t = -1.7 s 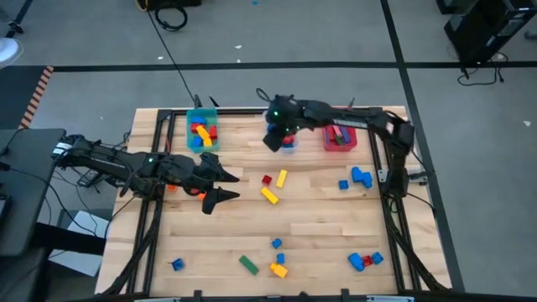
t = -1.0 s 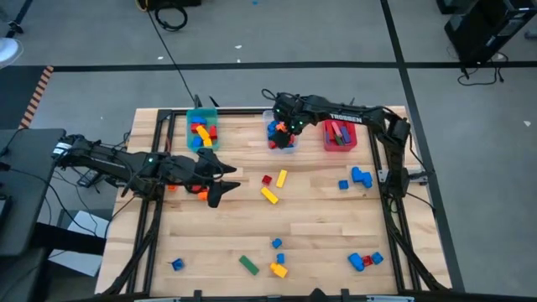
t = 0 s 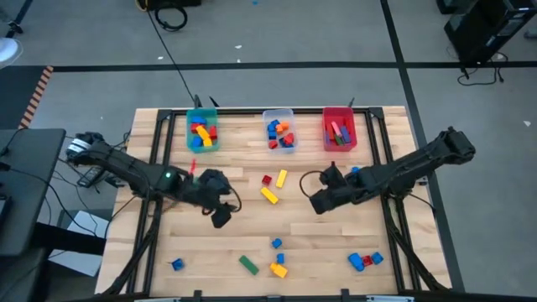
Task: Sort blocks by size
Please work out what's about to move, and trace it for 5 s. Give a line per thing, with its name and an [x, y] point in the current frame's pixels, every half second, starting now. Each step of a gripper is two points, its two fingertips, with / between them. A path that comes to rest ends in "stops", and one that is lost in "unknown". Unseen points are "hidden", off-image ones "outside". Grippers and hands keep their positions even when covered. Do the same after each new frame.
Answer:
small blue block: [177, 264] [177, 264] [177, 264] hidden hidden hidden hidden hidden [276, 123] hidden hidden
robot's left gripper: [232, 193]/[237, 207] [190, 224]/[200, 235] [178, 247]/[187, 260] [173, 261]/[180, 275] [175, 265]/[179, 273] [211, 254]/[217, 260] [260, 198]/[265, 204] [272, 129]/[277, 135] [274, 123]/[280, 130] [273, 119]/[280, 127] [262, 126]/[269, 136]
robot's right gripper: [317, 197]/[326, 191] [316, 205]/[324, 196] [310, 208]/[317, 199] [303, 205]/[310, 198] [302, 206]/[309, 198] [305, 212]/[310, 202] [315, 208]/[320, 198] [322, 192]/[329, 187] [318, 185]/[325, 183] [317, 185]/[325, 183] [317, 190]/[324, 187]

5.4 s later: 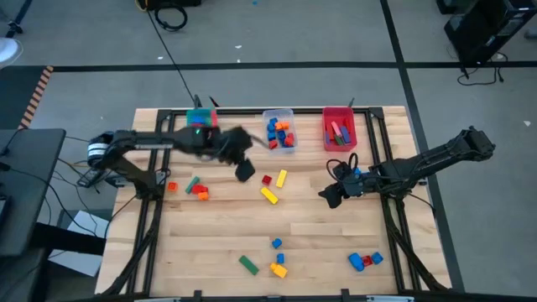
long green block: [248, 265] [248, 265] [248, 265] [249, 264] [253, 257] [275, 194] [284, 151] [289, 131] [288, 127] stops
robot's left gripper: [246, 154]/[253, 164] [249, 205]/[246, 220] [255, 252]/[247, 266] [251, 256]/[245, 268] [250, 255]/[248, 261] [275, 188]/[276, 195] [280, 148]/[281, 154] [286, 127]/[287, 134] [283, 122]/[285, 128] stops
robot's right gripper: [318, 195]/[325, 190] [319, 197]/[324, 191] [320, 202]/[325, 195] [322, 207]/[326, 200] [323, 210]/[327, 203] [320, 206]/[324, 200] [304, 176]/[308, 171] [297, 138]/[302, 135] [284, 132]/[288, 129] [286, 128]/[287, 127] [286, 122]/[287, 121]

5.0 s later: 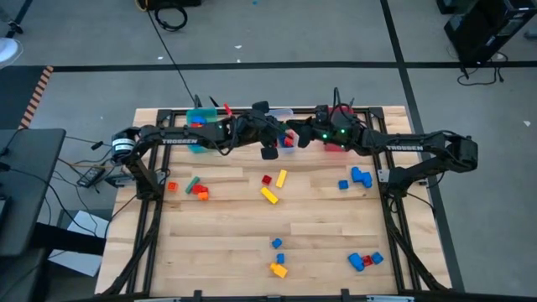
long green block: [284, 125] [284, 125] [284, 124] [284, 122] [289, 117] [290, 118] [312, 106] hidden hidden [329, 127] [329, 127]
robot's left gripper: [283, 123]/[284, 130] [283, 121]/[284, 128] [282, 122]/[283, 129] [283, 119]/[285, 126] [286, 115]/[288, 122] [285, 117]/[289, 127] [285, 117]/[290, 129] [286, 118]/[292, 129] [286, 118]/[292, 129] [255, 126]/[263, 135] [221, 166]/[228, 175]
robot's right gripper: [286, 122]/[287, 121] [286, 124]/[289, 122] [289, 114]/[293, 112] [289, 119]/[293, 116] [289, 119]/[291, 116] [289, 119]/[290, 117] [319, 107]/[321, 106] [333, 130]/[336, 129] [330, 131]/[338, 128] [334, 126]/[341, 123] [334, 126]/[341, 124]

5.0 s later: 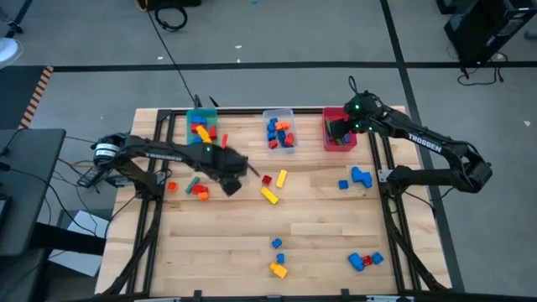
small orange block: [203, 195] [203, 195] [202, 196] [202, 197] hidden hidden hidden [279, 134] [283, 128] stops
robot's left gripper: [221, 166]/[228, 175] [208, 186]/[214, 195] [203, 190]/[209, 199] [203, 197]/[209, 206] [201, 201]/[207, 209] [205, 203]/[208, 207] [248, 178]/[250, 181] [281, 133]/[283, 135] stops
robot's right gripper: [334, 126]/[341, 124] [333, 126]/[341, 124] [333, 126]/[340, 124] [333, 127]/[340, 125] [331, 128]/[339, 126] [331, 128]/[338, 126] [332, 126]/[338, 122] [316, 126]/[318, 119] [293, 140]/[294, 126] [282, 145]/[284, 125] [281, 141]/[284, 125]

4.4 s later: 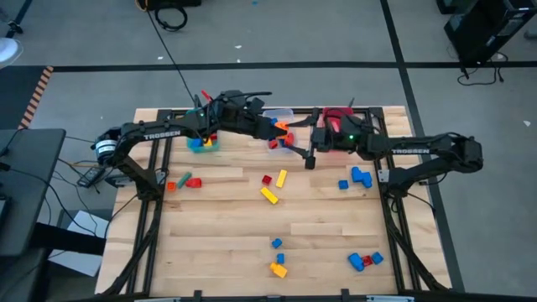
robot's left gripper: [284, 132]/[286, 132] [285, 132]/[287, 132] [285, 132]/[287, 133] [285, 130]/[287, 131] [282, 121]/[286, 124] [264, 113]/[268, 118] [245, 118]/[249, 125] [224, 131]/[228, 138] [218, 136]/[222, 142] [216, 139]/[220, 146] [224, 153]/[227, 159]
robot's right gripper: [283, 144]/[285, 125] [281, 142]/[284, 125] [281, 139]/[283, 127] [282, 138]/[283, 127] [285, 129]/[287, 119] [287, 129]/[291, 122] [277, 125]/[282, 119] [273, 134]/[279, 130] [271, 134]/[280, 129] [281, 131]/[289, 125] [297, 148]/[304, 142]

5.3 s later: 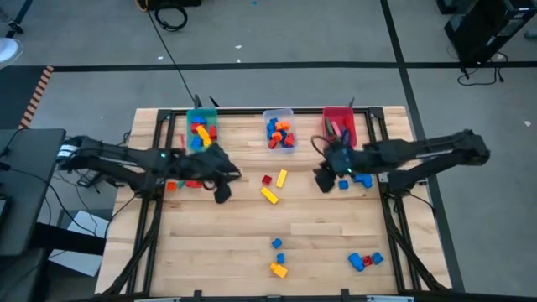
robot's left gripper: [240, 170]/[241, 175] [265, 193]/[267, 198] [277, 219]/[281, 225] [283, 218]/[288, 225] [279, 226]/[284, 236] [279, 233]/[284, 242] [277, 236]/[281, 245] [276, 237]/[280, 245] [283, 234]/[286, 239] [296, 172]/[298, 176] [282, 127]/[285, 131]
robot's right gripper: [313, 171]/[319, 164] [326, 195]/[330, 187] [330, 206]/[333, 198] [332, 211]/[334, 203] [331, 211]/[334, 203] [330, 211]/[332, 204] [330, 211]/[332, 204] [330, 211]/[332, 204] [329, 209]/[332, 201] [328, 203]/[331, 196] [324, 189]/[329, 184]

